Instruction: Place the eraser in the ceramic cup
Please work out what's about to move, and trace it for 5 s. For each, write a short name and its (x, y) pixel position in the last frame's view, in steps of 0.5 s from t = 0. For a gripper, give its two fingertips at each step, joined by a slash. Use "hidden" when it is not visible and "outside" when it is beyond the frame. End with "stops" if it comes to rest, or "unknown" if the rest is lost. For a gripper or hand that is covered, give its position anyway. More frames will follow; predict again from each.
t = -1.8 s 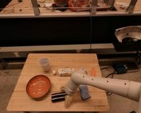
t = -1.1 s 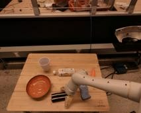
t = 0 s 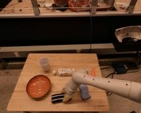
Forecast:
black eraser with white stripes: (61, 98) (62, 93) (63, 86) (63, 82) (63, 79) (62, 75) (59, 71) (54, 67) (51, 65) (51, 64) (51, 63)
robot's right gripper: (63, 102)/(61, 95) (63, 93)/(63, 92) (64, 86)/(64, 85) (64, 83)/(64, 82) (64, 79)/(64, 78) (63, 75)/(62, 74) (60, 72)/(60, 71) (55, 68)/(55, 67) (51, 66)/(51, 65) (52, 65)/(52, 64) (52, 64)/(52, 63)

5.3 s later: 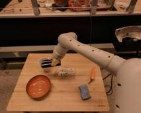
black eraser with white stripes: (51, 63) (52, 63) (52, 62) (50, 62) (50, 62) (50, 62) (50, 61) (50, 61) stops
robot's right gripper: (52, 64)/(52, 63) (53, 63)/(53, 62) (54, 63)/(54, 62) (52, 62)/(52, 61) (51, 62)/(51, 61) (51, 62)/(51, 61) (51, 62)/(51, 61) (50, 62)/(50, 61) (50, 62)/(50, 61) (50, 61)/(50, 60) (50, 62)/(50, 60)

